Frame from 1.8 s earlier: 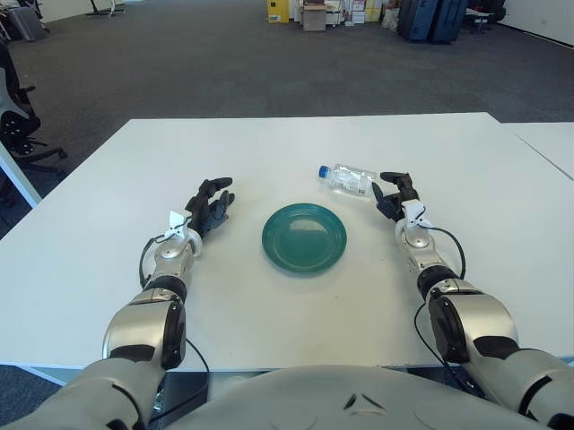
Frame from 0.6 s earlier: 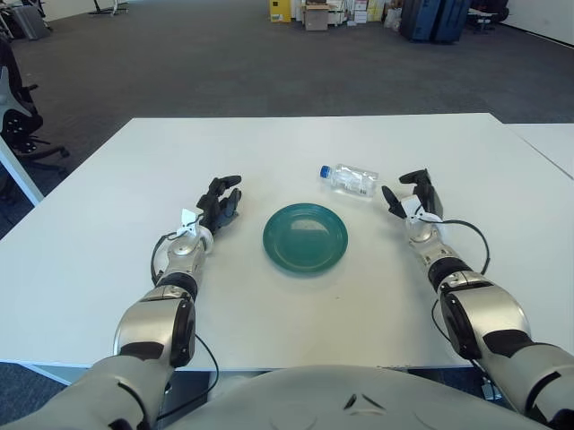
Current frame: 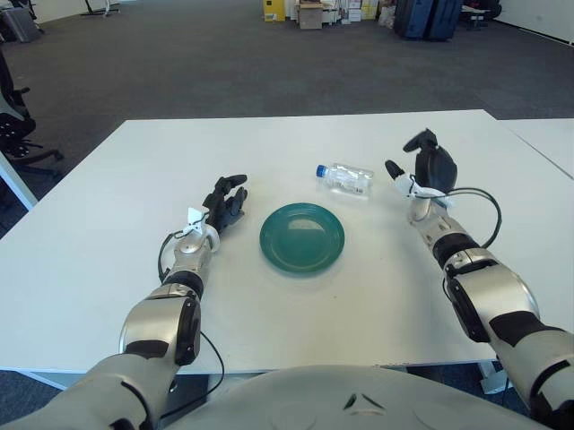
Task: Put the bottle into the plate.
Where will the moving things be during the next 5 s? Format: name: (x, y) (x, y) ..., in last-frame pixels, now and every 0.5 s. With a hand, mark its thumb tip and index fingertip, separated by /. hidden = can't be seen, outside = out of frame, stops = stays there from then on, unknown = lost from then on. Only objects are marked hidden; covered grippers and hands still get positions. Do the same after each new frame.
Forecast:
clear plastic bottle with blue cap: (346, 178) (347, 178) (348, 178) (350, 178) (350, 178) (352, 178) (352, 178) (349, 188) (349, 199) (353, 201) (356, 201)
left robot hand: (246, 191)/(246, 177) (247, 190)/(246, 176) (248, 190)/(247, 176) (247, 189)/(244, 176) (241, 191)/(231, 176) (239, 191)/(224, 176) (238, 190)/(219, 176) stops
right robot hand: (387, 161)/(404, 149) (365, 168)/(377, 142) (345, 176)/(352, 139) (338, 191)/(344, 151) (340, 204)/(347, 161) (338, 200)/(349, 160) (337, 198)/(350, 160) (344, 212)/(351, 172) (350, 216)/(352, 179) (356, 217)/(355, 181) (358, 218)/(357, 181)

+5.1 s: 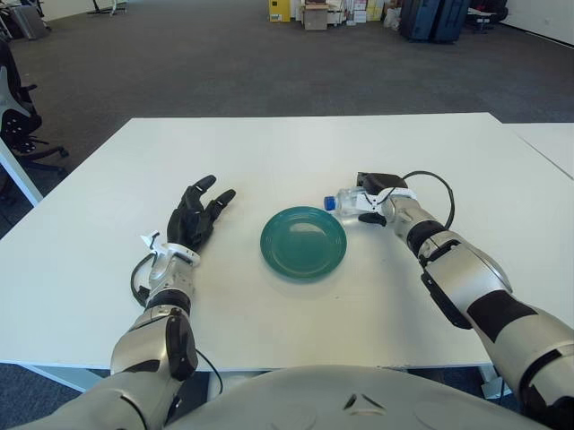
clear plastic bottle with blue cap: (356, 201) (365, 194) (350, 191) (335, 188) (323, 200) (317, 226) (315, 239) (309, 242) (300, 239) (291, 236) (285, 241)
left robot hand: (234, 191)/(214, 177) (237, 195)/(222, 179) (238, 195)/(228, 180) (240, 195)/(234, 181) (243, 194)/(239, 180) (244, 193)/(240, 179) (244, 192)/(239, 178) (246, 191)/(240, 178) stops
right robot hand: (359, 218)/(358, 181) (363, 211)/(370, 176) (350, 208)/(350, 173) (338, 206)/(330, 170) (328, 218)/(312, 181) (325, 243)/(306, 207) (324, 256)/(306, 219) (319, 259)/(301, 223) (310, 256)/(292, 220) (301, 253)/(283, 217) (301, 255)/(277, 219)

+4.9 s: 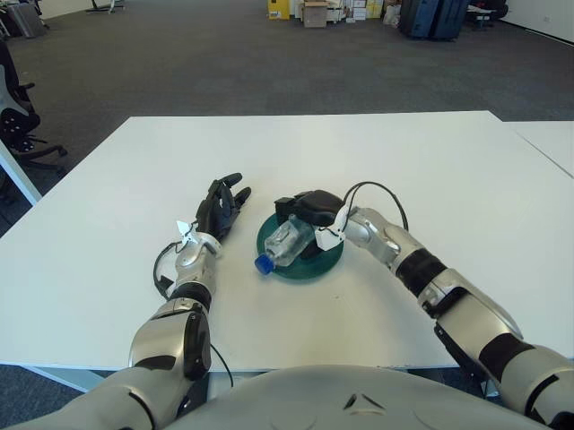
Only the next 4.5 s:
clear plastic bottle with blue cap: (286, 243) (279, 234) stops
right robot hand: (301, 256)/(280, 220) (300, 252)/(267, 212) (316, 241)/(276, 196) (340, 182)/(328, 132) (365, 170)/(368, 137) (386, 176)/(395, 159) (384, 187)/(395, 170) (381, 188)/(390, 171) (378, 189)/(385, 172) (375, 190)/(381, 173)

